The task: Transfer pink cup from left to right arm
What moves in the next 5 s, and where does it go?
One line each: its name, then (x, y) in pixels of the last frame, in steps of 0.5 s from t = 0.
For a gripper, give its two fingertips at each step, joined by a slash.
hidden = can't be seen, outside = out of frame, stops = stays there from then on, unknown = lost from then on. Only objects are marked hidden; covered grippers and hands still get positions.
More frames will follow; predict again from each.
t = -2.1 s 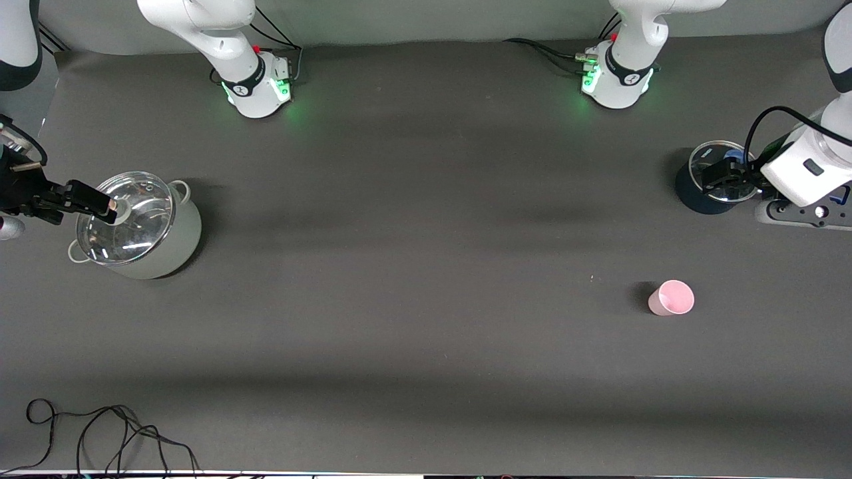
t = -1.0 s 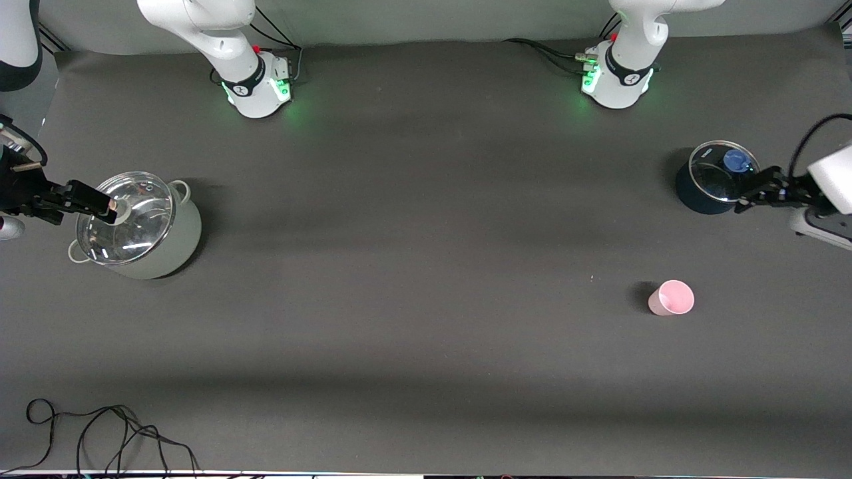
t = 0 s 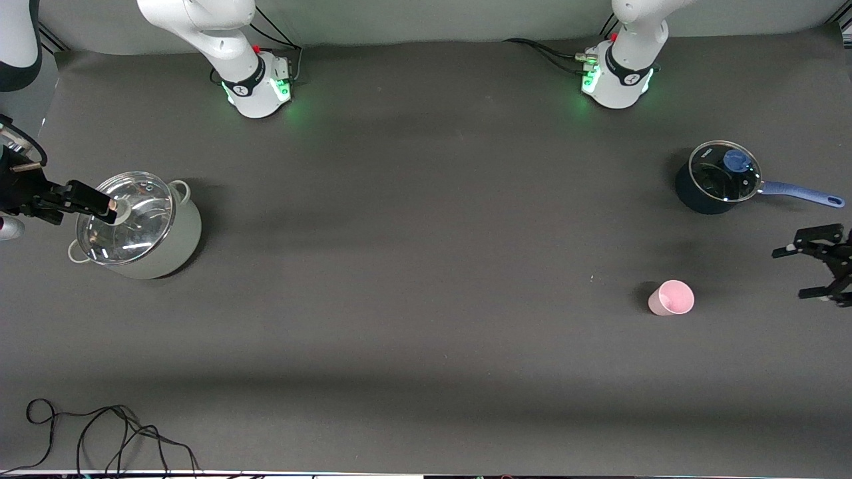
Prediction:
pink cup: (671, 298) (671, 298) (671, 298) (671, 298) (671, 298) (671, 298) (670, 297) (668, 300) (656, 315) (606, 315) (530, 279)
robot's left gripper: (774, 256)/(799, 293) (744, 260)/(758, 298) (712, 268)/(728, 304) (688, 275)/(705, 309) (671, 279)/(688, 313) (658, 281)/(675, 314) (650, 287)/(667, 317) (649, 292)/(661, 315) (643, 308)/(656, 332) (586, 311)/(598, 338) (499, 264)/(510, 293)

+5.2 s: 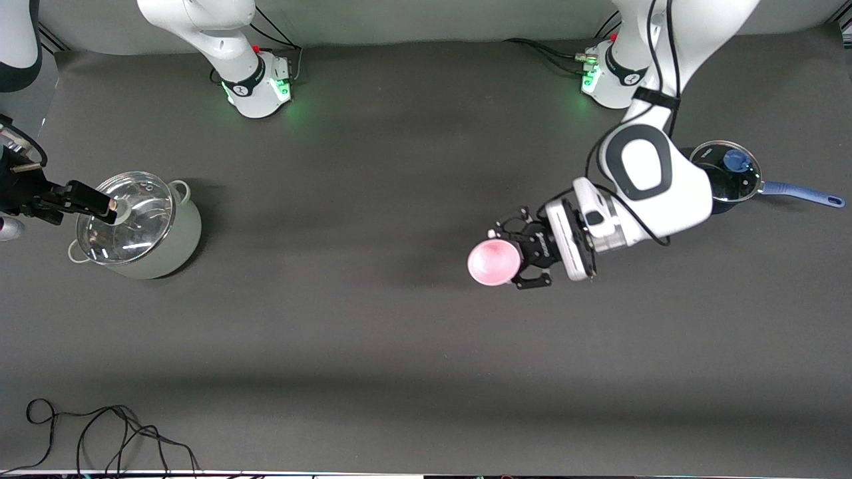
pink cup: (494, 262) (443, 220) (393, 180) (394, 182) (396, 183) (397, 185) (397, 185) (397, 185) (399, 184) (368, 201) (275, 220)
robot's left gripper: (477, 247)/(487, 278) (419, 203)/(428, 235) (390, 180)/(397, 210) (392, 183)/(400, 213) (394, 185)/(402, 215) (394, 185)/(402, 215) (394, 186)/(403, 216) (393, 184)/(401, 214) (395, 183)/(405, 217) (413, 197)/(429, 241) (451, 229)/(469, 269)
robot's right gripper: (63, 220)/(112, 220) (70, 217)/(115, 223) (144, 201)/(170, 227) (264, 154)/(281, 193) (361, 130)/(376, 174) (390, 137)/(406, 180) (391, 153)/(401, 179) (396, 169)/(396, 170) (396, 169)/(397, 170) (369, 186)/(370, 187) (264, 211)/(266, 212)

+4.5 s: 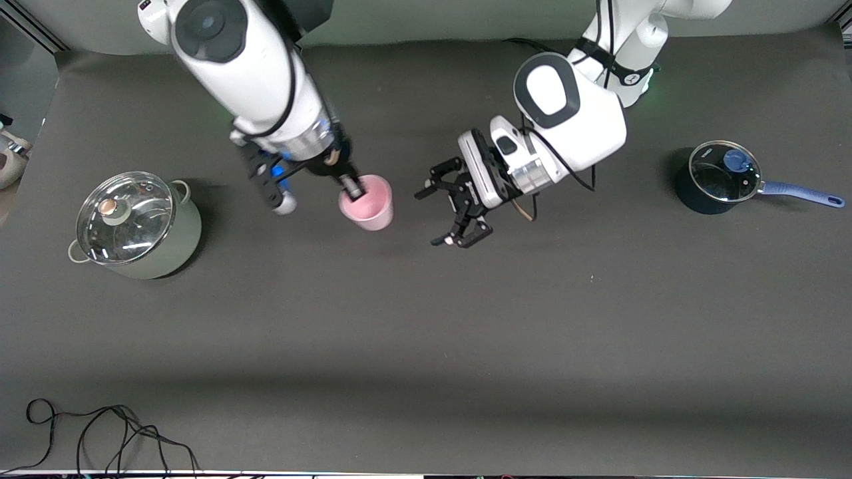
pink cup: (366, 202) (270, 221) (242, 224) (215, 227) (188, 230) (169, 232) (170, 234) (174, 243) (178, 251) (181, 260) (190, 259)
robot's left gripper: (415, 199)/(431, 243) (453, 232)/(472, 271) (491, 235)/(506, 277) (543, 221)/(563, 255) (614, 218)/(649, 238) (658, 223)/(706, 227) (685, 218)/(737, 216) (690, 214)/(741, 211) (711, 214)/(764, 210) (704, 214)/(757, 211) (709, 219)/(761, 216)
robot's right gripper: (363, 188)/(364, 189) (255, 213)/(256, 214) (159, 228)/(161, 228) (159, 228)/(161, 228) (159, 228)/(161, 228) (152, 229)/(154, 229) (151, 238)/(152, 238) (151, 238)/(152, 238) (148, 253)/(150, 254) (150, 253)/(151, 254) (176, 255)/(177, 255)

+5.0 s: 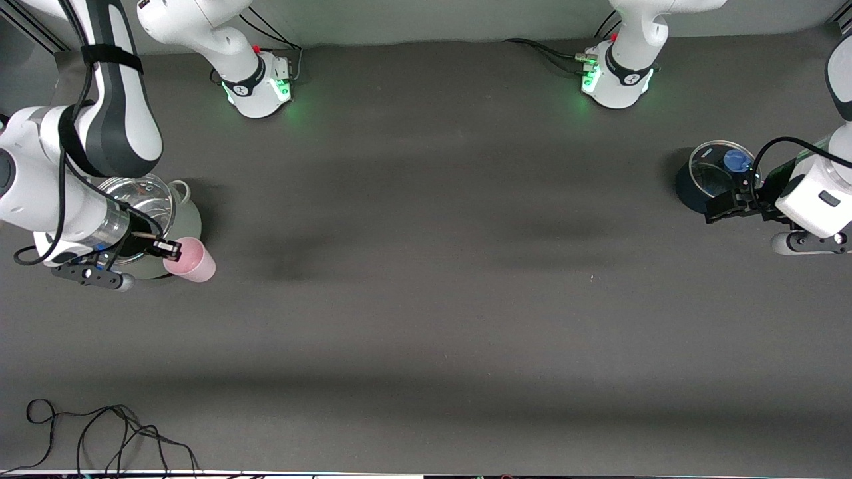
pink cup: (190, 259) (190, 256) (204, 262) (216, 265) (227, 264) stops
robot's right gripper: (175, 256)/(176, 256) (176, 252)/(177, 253) (190, 259)/(191, 259) (203, 264)/(205, 264) (216, 262)/(217, 263) (217, 261)/(220, 262) (206, 261)/(228, 265) (158, 262)/(195, 268) (99, 230)/(143, 236) (46, 203)/(92, 212) (49, 204)/(97, 212)

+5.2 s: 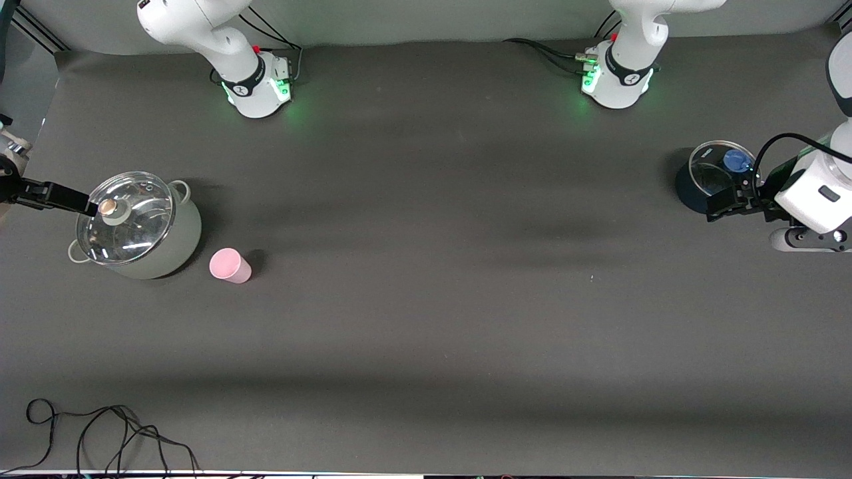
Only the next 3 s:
robot's right gripper: (46, 204)/(94, 211) (54, 207)/(101, 212) (42, 203)/(88, 206) (55, 205)/(102, 206) (46, 215)/(96, 216) (65, 216)/(113, 218) (66, 217)/(115, 220)

